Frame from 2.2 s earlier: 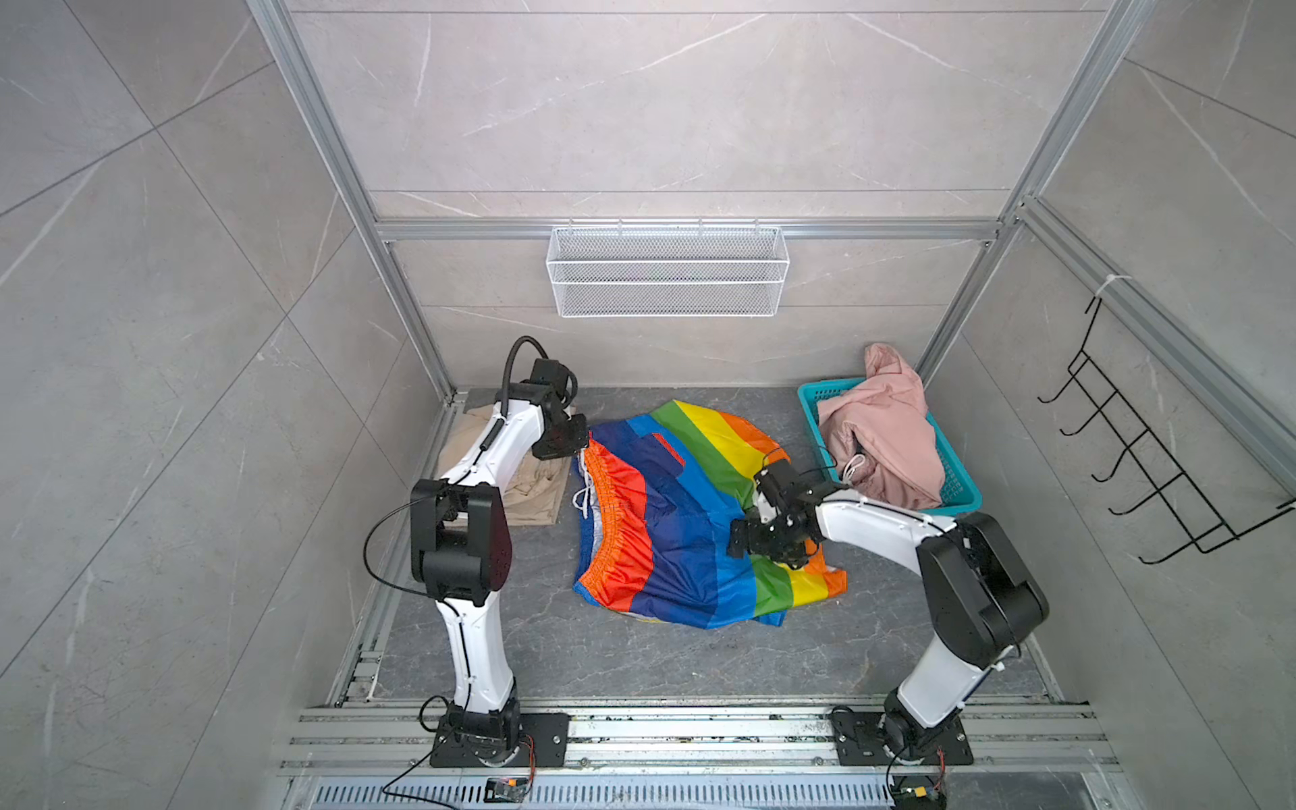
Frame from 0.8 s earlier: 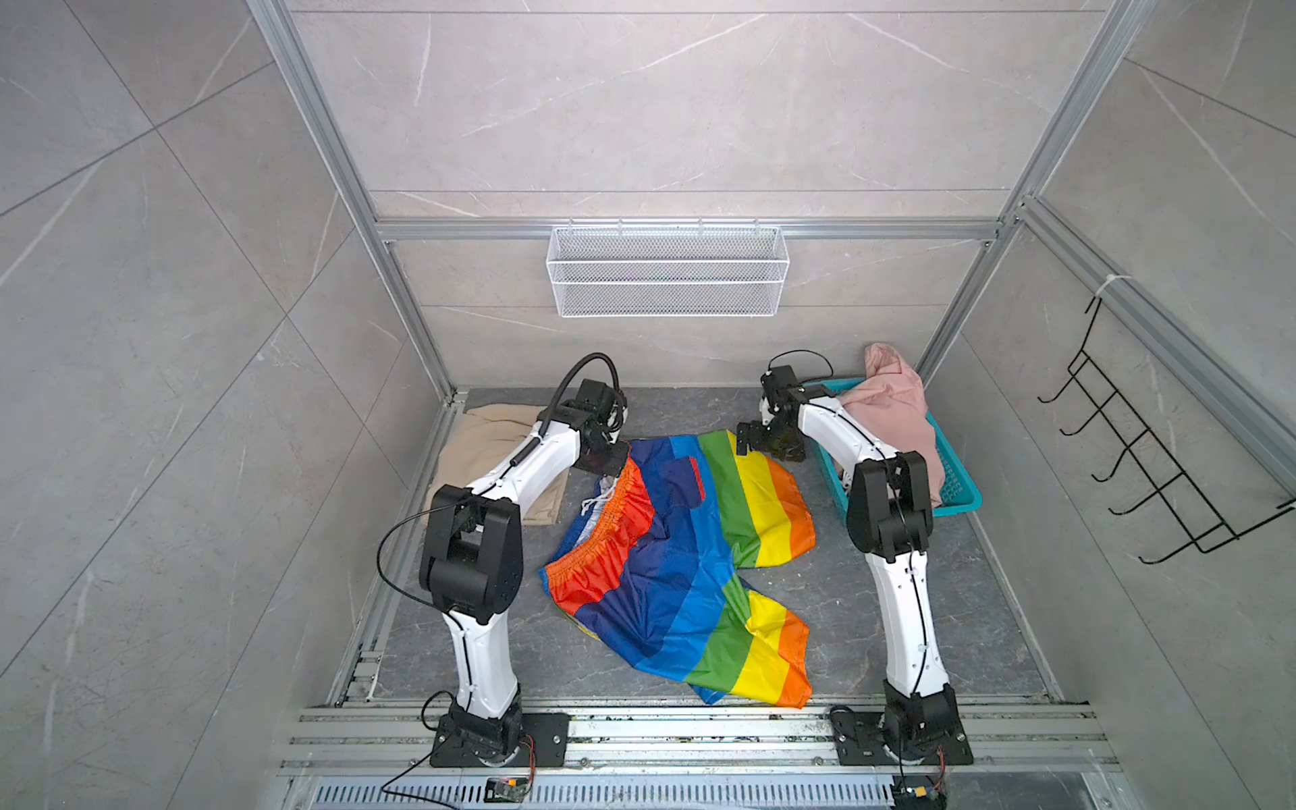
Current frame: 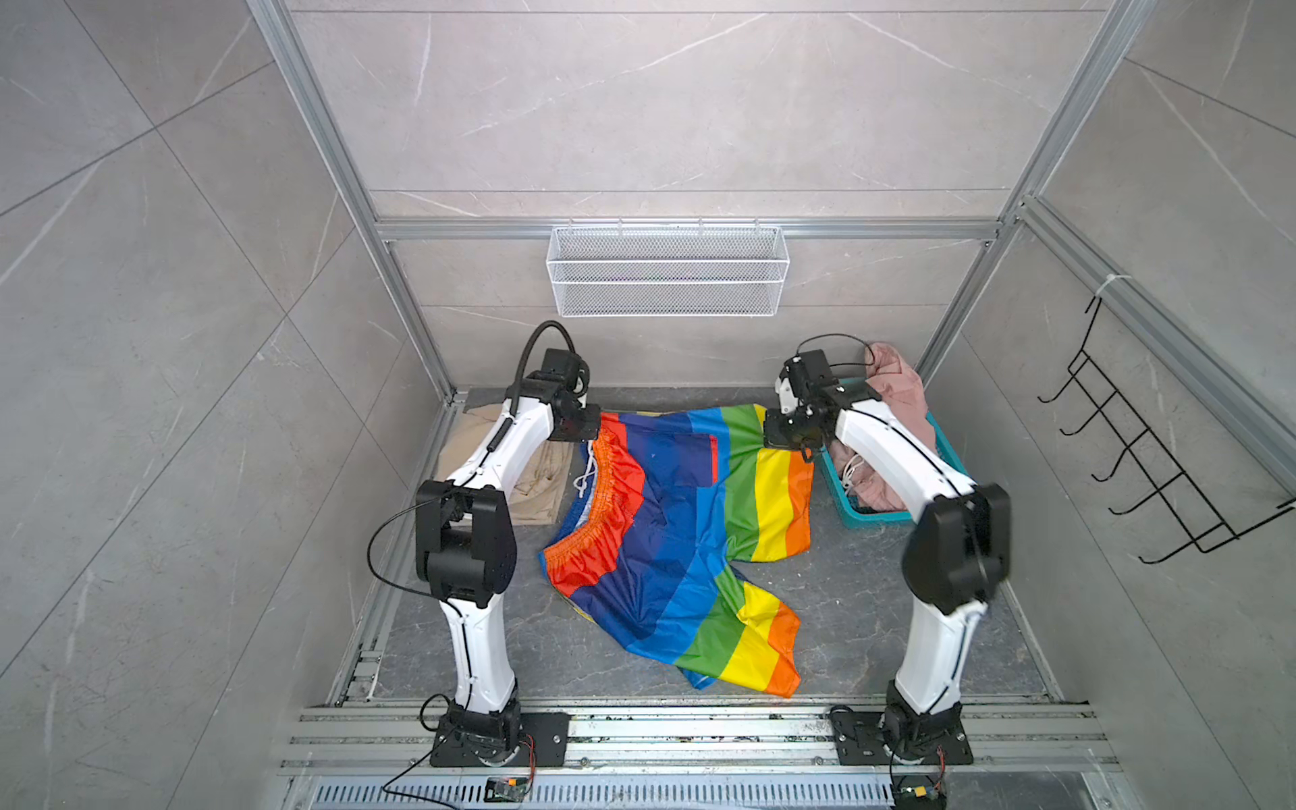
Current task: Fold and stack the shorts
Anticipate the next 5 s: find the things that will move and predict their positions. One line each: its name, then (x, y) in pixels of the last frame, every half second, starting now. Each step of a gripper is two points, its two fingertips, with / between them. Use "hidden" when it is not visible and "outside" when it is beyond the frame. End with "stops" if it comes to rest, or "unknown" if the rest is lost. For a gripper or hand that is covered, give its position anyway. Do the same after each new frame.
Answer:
rainbow striped shorts: (684, 539) (652, 557) (652, 558) (652, 559) (654, 553) (660, 540) (654, 551) (650, 550) (650, 547) (650, 547) (661, 515)
robot's left gripper: (586, 431)/(587, 431) (580, 434)/(581, 434) (581, 443)/(582, 443) (583, 446)/(584, 446) (584, 448)/(585, 448) (575, 444)/(576, 444) (558, 450)/(559, 450) (552, 451)/(553, 450) (556, 451)/(557, 450) (556, 450)/(557, 450) (554, 437)/(555, 436)
robot's right gripper: (769, 441)/(771, 442) (743, 525)/(786, 529) (724, 486)/(762, 501) (700, 478)/(722, 496) (698, 467)/(709, 479) (739, 454)/(740, 455) (785, 467)/(786, 469) (783, 497)/(801, 511) (725, 479)/(767, 476) (725, 503)/(754, 491) (753, 448)/(755, 447)

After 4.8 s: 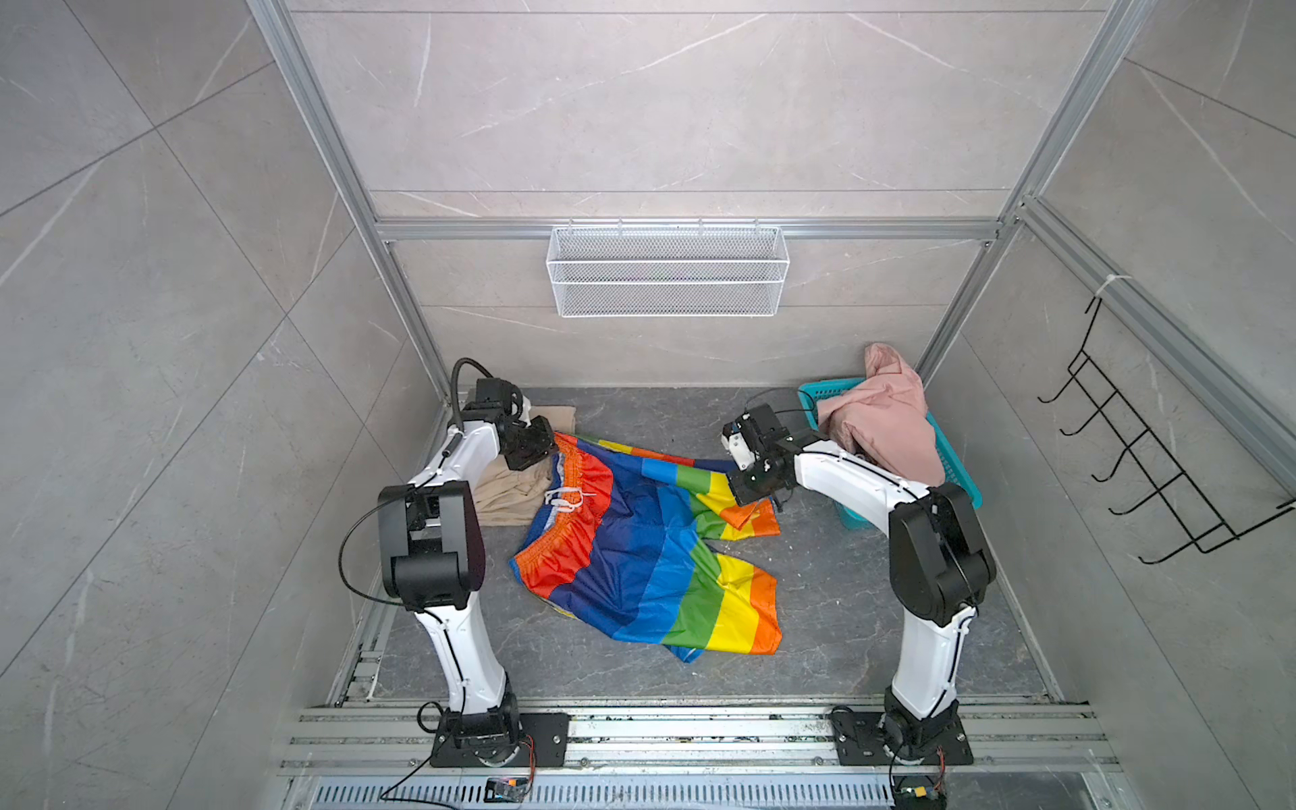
rainbow striped shorts: (650, 547) (677, 467) (703, 386) (702, 430) (695, 498) (693, 468) (691, 518) (686, 531) stops
robot's left gripper: (557, 449)/(558, 448) (563, 375)/(564, 374) (533, 253)/(535, 253) (524, 272)/(525, 271) (583, 427)/(584, 426) (590, 366)/(590, 366) (573, 456)/(574, 455) (522, 474)/(550, 441) (561, 518)/(569, 474) (582, 503)/(584, 472) (578, 505)/(579, 491)
robot's right gripper: (740, 490)/(742, 489) (803, 354)/(805, 354) (955, 279)/(958, 278) (885, 227)/(888, 227) (787, 374)/(789, 374) (821, 368)/(823, 369) (759, 569)/(760, 568) (749, 602)/(750, 602) (760, 551)/(762, 551) (768, 543)/(770, 543) (771, 534)/(773, 534)

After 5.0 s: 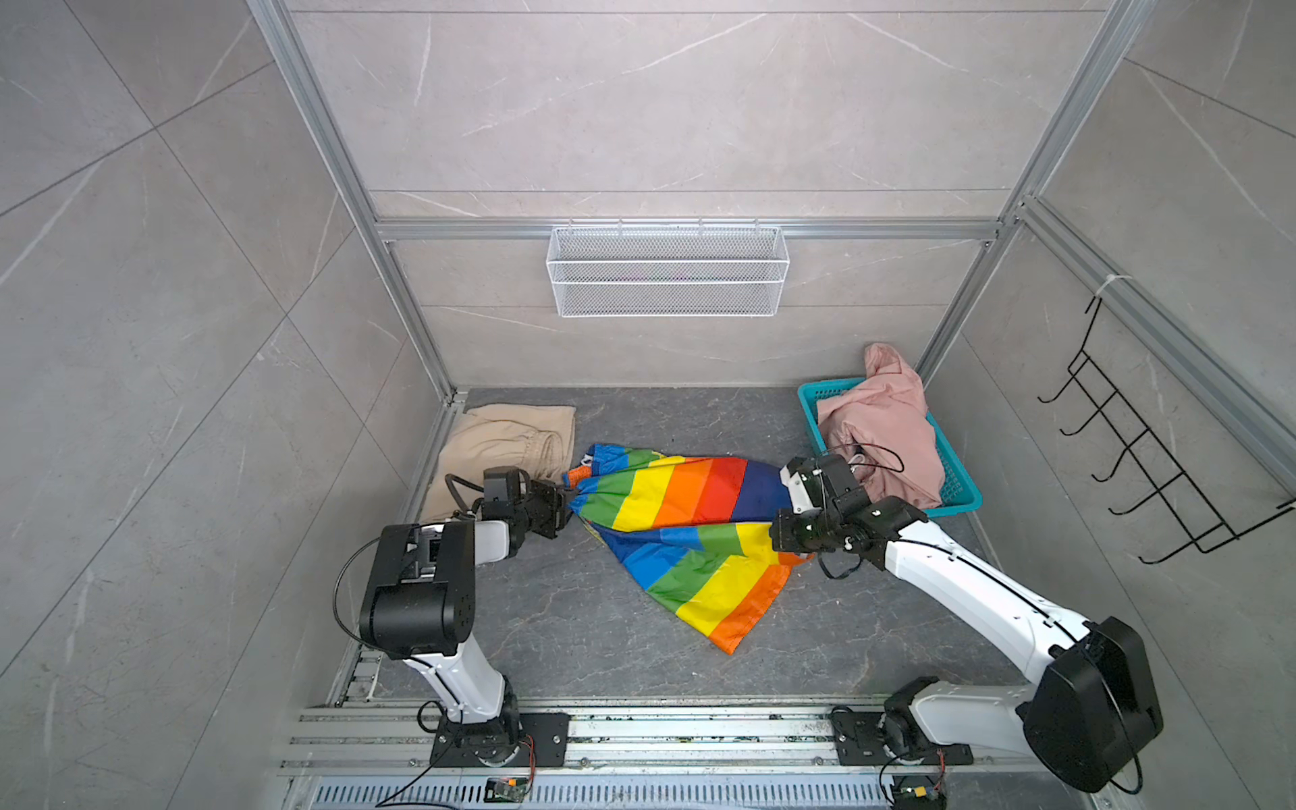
rainbow striped shorts: (691, 531) (692, 513) (689, 498) (680, 510) (690, 519) (700, 520) (706, 521) (703, 523) (704, 524) (699, 516) (693, 520)
robot's left gripper: (578, 501)/(578, 491) (575, 425)/(575, 424) (586, 379)/(587, 378) (581, 410)/(581, 409) (581, 482)/(581, 481) (588, 453)/(589, 452) (586, 520)/(587, 519) (568, 495)/(580, 477) (618, 477)/(645, 448) (607, 533)/(630, 498) (635, 450)/(656, 419)
robot's right gripper: (770, 533)/(772, 533) (786, 479)/(788, 479) (785, 421)/(787, 422) (733, 537)/(734, 537) (757, 580)/(759, 580) (793, 490)/(795, 490) (780, 605)/(782, 605) (772, 578)/(806, 581) (730, 588)/(776, 600) (752, 562)/(796, 579) (713, 473)/(752, 490)

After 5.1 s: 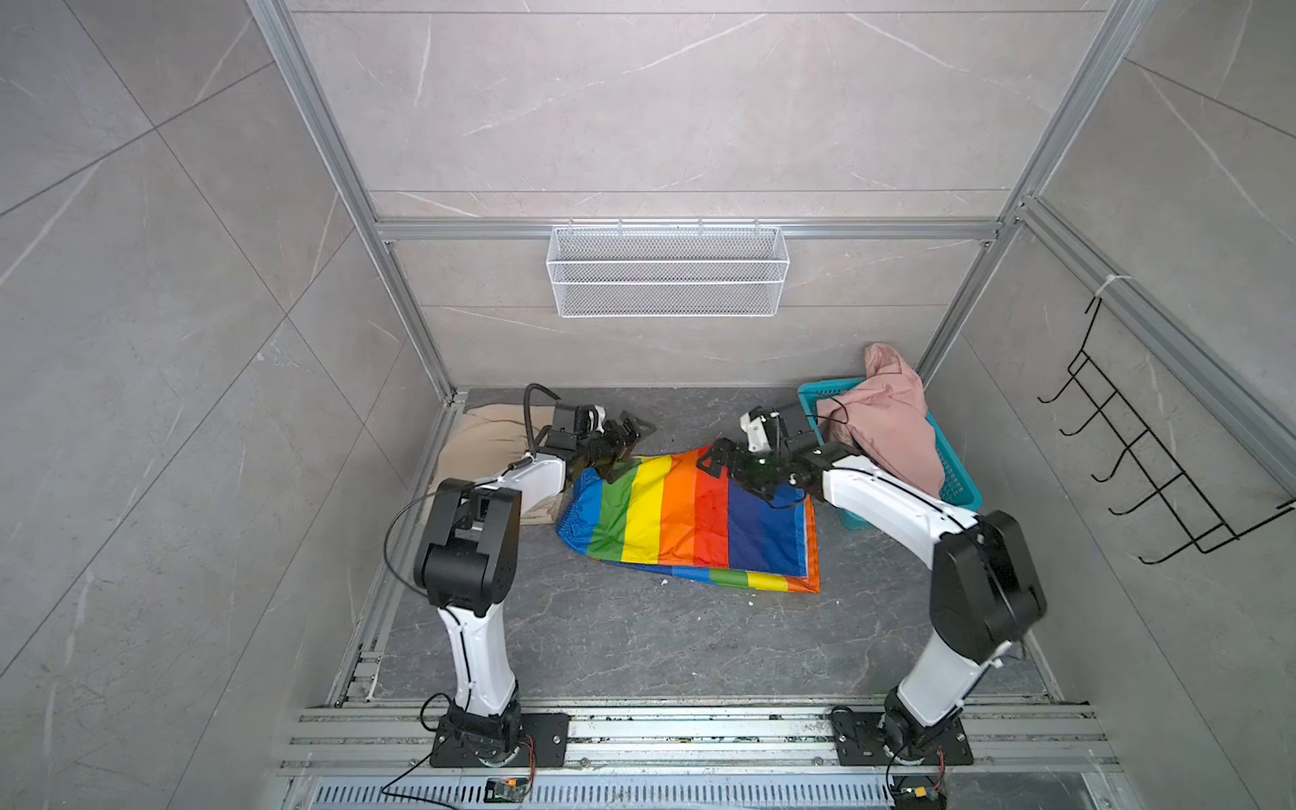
rainbow striped shorts: (693, 520) (662, 504) (664, 499) (664, 498) (676, 500) (678, 500) (678, 499) (678, 497) (678, 496) (690, 490) (691, 490)
robot's left gripper: (636, 460)/(656, 429) (596, 478)/(612, 444) (616, 457)/(635, 425) (608, 515)/(633, 483) (615, 511)/(648, 486) (560, 527)/(596, 506) (558, 543)/(593, 524) (575, 532)/(583, 529) (578, 519)/(581, 518) (584, 482)/(587, 483) (587, 474)/(591, 474)
robot's right gripper: (698, 464)/(735, 482) (695, 458)/(726, 477) (725, 452)/(761, 468) (711, 535)/(747, 554) (741, 529)/(778, 548) (747, 534)/(787, 550) (746, 545)/(786, 560) (743, 540)/(782, 555) (743, 540)/(781, 555) (753, 494)/(793, 511) (646, 441)/(676, 466)

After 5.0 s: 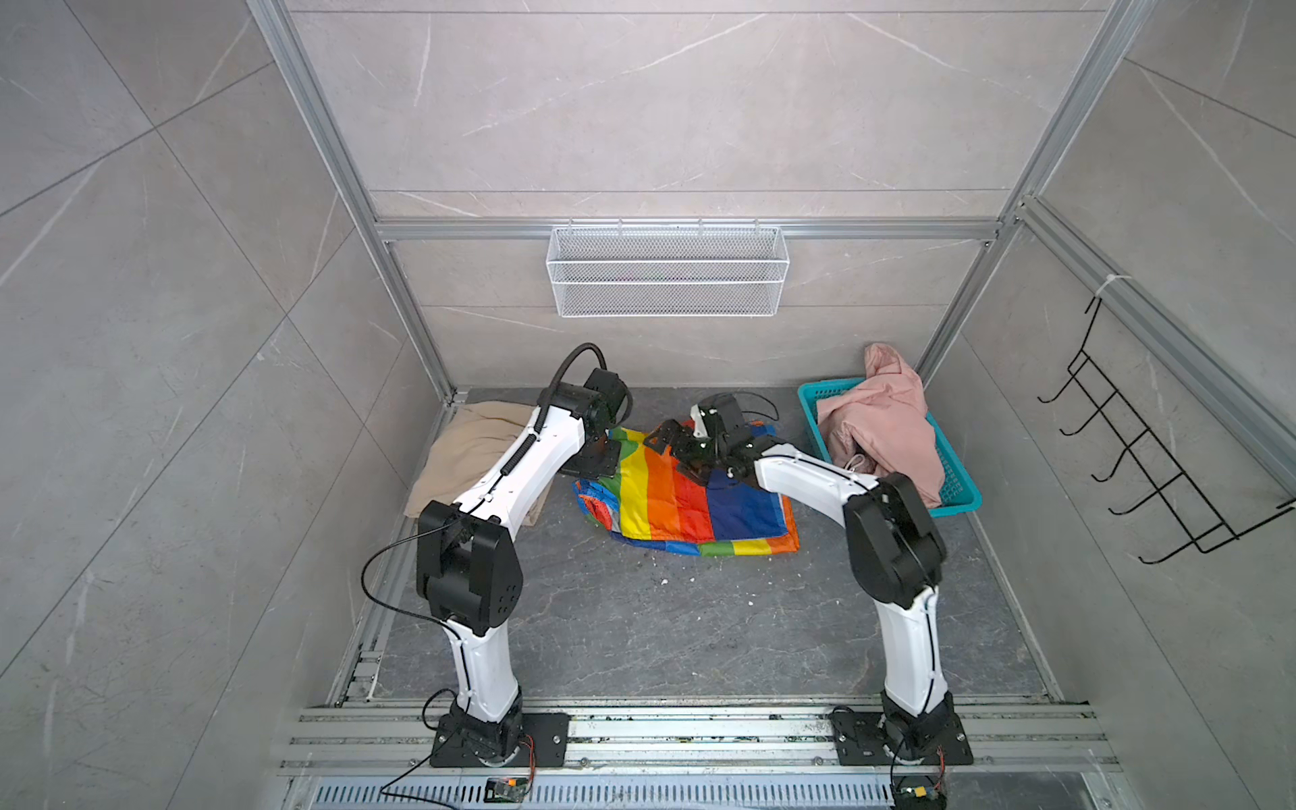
rainbow striped shorts: (691, 490) (686, 492) (686, 492) (683, 491) (679, 490) (674, 490) (656, 504) (644, 504) (654, 510) stops
robot's left gripper: (587, 474)/(591, 474) (592, 479)/(595, 480) (589, 483)/(592, 483) (588, 488)/(591, 489) (584, 484)/(588, 485) (580, 480)/(583, 481) (556, 483)/(559, 484) (554, 459)/(557, 460) (611, 463)/(615, 465) (669, 486)/(686, 490) (623, 438)/(668, 427)
robot's right gripper: (646, 441)/(676, 466) (624, 414)/(651, 439) (641, 426)/(672, 452) (624, 504)/(655, 530) (634, 505)/(668, 529) (625, 541)/(664, 556) (672, 501)/(712, 518) (698, 523)/(742, 532) (682, 522)/(725, 530) (677, 522)/(718, 532) (711, 504)/(752, 519)

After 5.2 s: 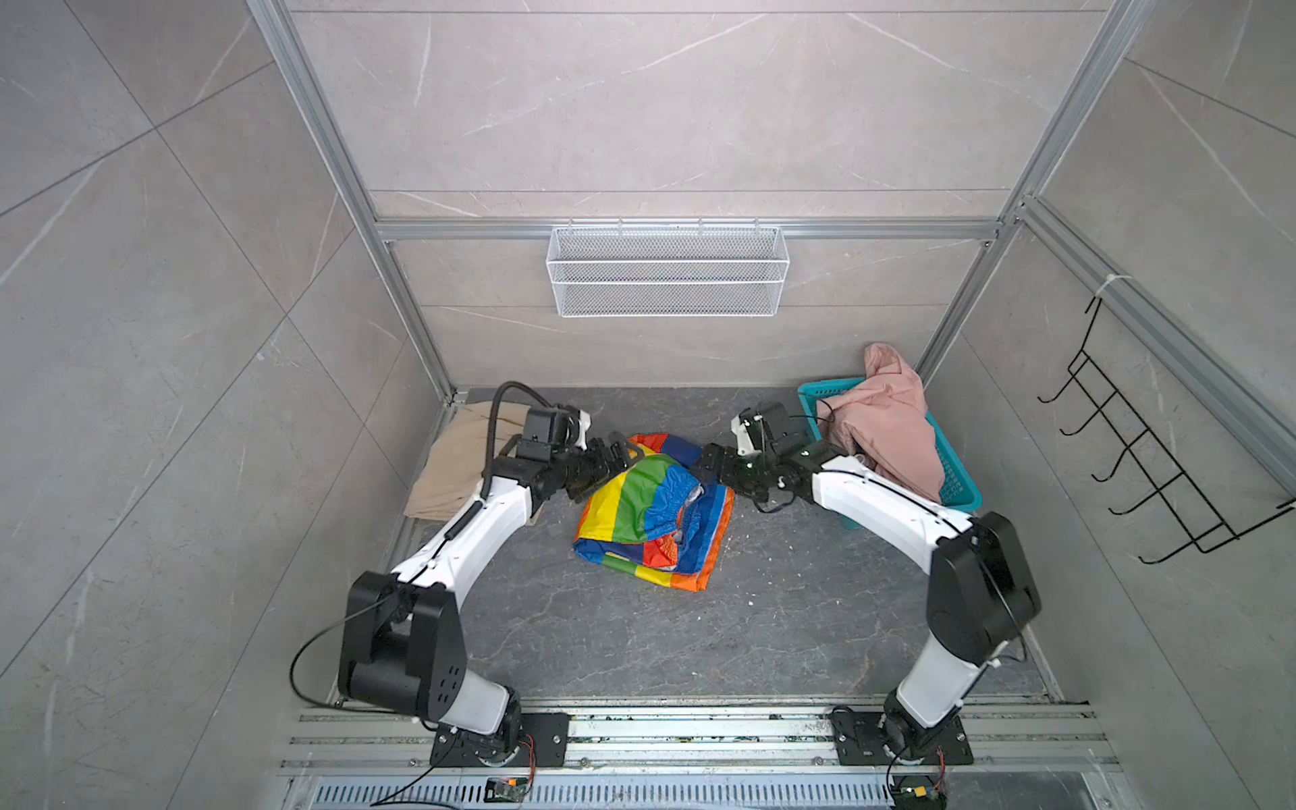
rainbow striped shorts: (656, 512) (659, 512) (660, 513) (659, 514) (660, 515) (665, 516) (669, 514) (674, 514) (622, 499) (567, 472) (549, 452)
robot's left gripper: (610, 479)/(643, 454) (614, 530)/(643, 502) (616, 545)/(644, 518) (605, 477)/(637, 455) (606, 539)/(630, 506) (596, 503)/(627, 478) (596, 499)/(630, 486) (625, 509)/(633, 506) (573, 466)/(574, 466) (536, 445)/(537, 445) (514, 420)/(516, 420)
robot's right gripper: (691, 471)/(731, 486) (687, 489)/(696, 491) (709, 490)/(717, 492) (687, 465)/(726, 473) (638, 520)/(676, 535) (659, 521)/(698, 530) (715, 511)/(754, 524) (728, 528)/(767, 544) (728, 524)/(765, 539) (723, 523)/(759, 538) (720, 521)/(755, 536)

